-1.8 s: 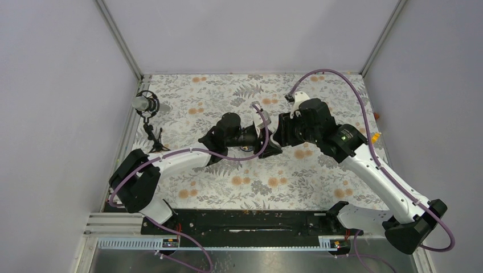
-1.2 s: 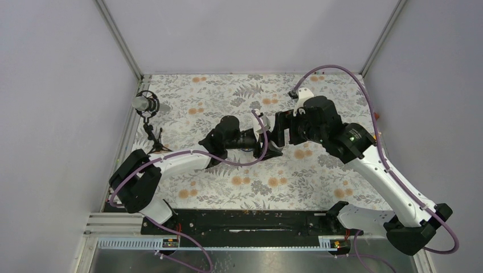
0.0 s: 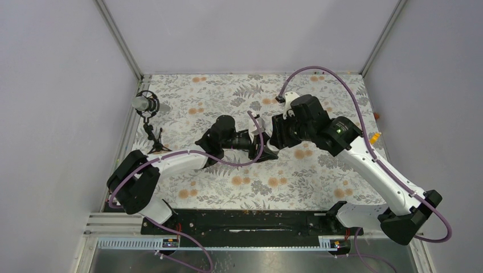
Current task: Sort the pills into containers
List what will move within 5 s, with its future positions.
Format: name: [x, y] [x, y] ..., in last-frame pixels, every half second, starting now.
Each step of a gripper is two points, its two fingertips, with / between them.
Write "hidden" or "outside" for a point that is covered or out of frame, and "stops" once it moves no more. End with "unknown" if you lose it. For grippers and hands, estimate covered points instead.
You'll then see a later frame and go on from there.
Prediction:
robot's left gripper: [277, 146]/[278, 156] [278, 143]/[279, 154] [278, 151]/[277, 162] [276, 151]/[275, 162] [273, 143]/[275, 153] [274, 145]/[275, 156] [274, 156]/[271, 167] [273, 152]/[272, 163] [272, 144]/[273, 155] [273, 146]/[273, 158] [273, 152]/[271, 164]
robot's right gripper: [271, 141]/[280, 138] [273, 136]/[292, 132] [271, 149]/[280, 140] [270, 148]/[277, 142] [265, 137]/[280, 135] [273, 140]/[290, 131] [266, 156]/[273, 145] [266, 148]/[273, 142] [263, 139]/[279, 136] [268, 141]/[285, 133] [264, 149]/[273, 139]

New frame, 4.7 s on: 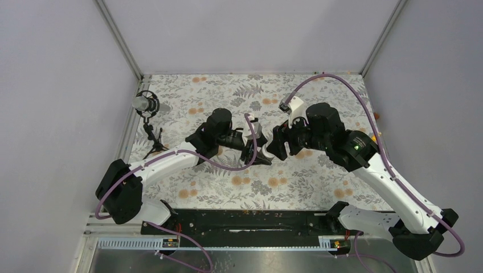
robot's left gripper: [274, 150]/[272, 162] [273, 151]/[271, 163] [274, 151]/[272, 163] [274, 152]/[271, 164] [273, 152]/[271, 164] [274, 152]/[271, 164] [273, 154]/[270, 166] [273, 154]/[271, 165] [273, 154]/[270, 166] [270, 140]/[272, 152] [268, 142]/[270, 153]
robot's right gripper: [267, 148]/[279, 138] [262, 145]/[272, 138] [263, 139]/[281, 132] [267, 151]/[277, 140] [260, 138]/[275, 132] [269, 148]/[284, 135] [262, 143]/[277, 132] [265, 144]/[280, 132] [264, 153]/[271, 144] [264, 134]/[273, 133] [265, 131]/[283, 126]

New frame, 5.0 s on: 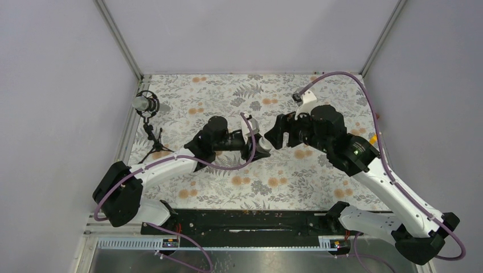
white pill bottle: [264, 144] [265, 147] [266, 145] [269, 138] [269, 139] [297, 141] [305, 148] [308, 150] stops
robot's left gripper: [268, 143]/[271, 154] [272, 152]/[271, 163] [269, 141]/[272, 152] [269, 135]/[274, 145] [269, 137]/[273, 147] [257, 127]/[271, 142] [225, 125]/[246, 129] [210, 132]/[232, 134] [233, 145]/[242, 145] [242, 154]/[242, 154] [239, 151]/[239, 151]
robot's right gripper: [265, 134]/[282, 127] [264, 151]/[273, 141] [264, 135]/[272, 133] [261, 132]/[278, 129] [260, 135]/[272, 133] [294, 129]/[307, 130] [308, 138]/[319, 143] [305, 139]/[322, 145] [288, 119]/[299, 122] [269, 125]/[275, 126] [261, 127]/[266, 128]

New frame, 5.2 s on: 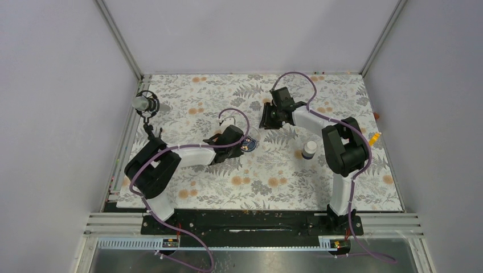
round blue pill container with clear lid: [248, 144] [249, 144] [249, 143] [249, 147] [249, 153] [247, 159] stops
robot's left gripper: [239, 151]/[240, 151] [240, 149]/[240, 149] [239, 148]/[239, 148] [240, 146]/[240, 146] [241, 146]/[241, 146] [240, 146]/[241, 146] [236, 150]/[237, 150] [239, 169]/[240, 169] [242, 169]/[246, 168] stops
robot's right gripper: [260, 127]/[265, 128] [258, 127]/[265, 128] [255, 125]/[259, 125] [254, 127]/[256, 127] [257, 134]/[259, 134] [258, 130]/[261, 130] [252, 134]/[259, 132] [249, 139]/[255, 137] [248, 139]/[254, 137] [249, 141]/[253, 140] [251, 147]/[255, 146]

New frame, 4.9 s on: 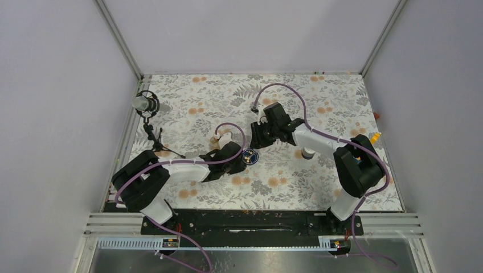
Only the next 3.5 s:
robot's left gripper: [243, 166]/[245, 165] [244, 164]/[245, 164] [242, 164]/[243, 164] [241, 164]/[243, 163] [241, 163]/[243, 163] [240, 162]/[241, 162] [225, 151]/[243, 146] [202, 138]/[222, 135]
robot's right gripper: [251, 147]/[255, 145] [247, 154]/[254, 151] [244, 154]/[254, 151] [244, 155]/[252, 153] [246, 155]/[251, 154] [249, 153]/[254, 152] [264, 134]/[276, 133] [328, 121]/[356, 124]

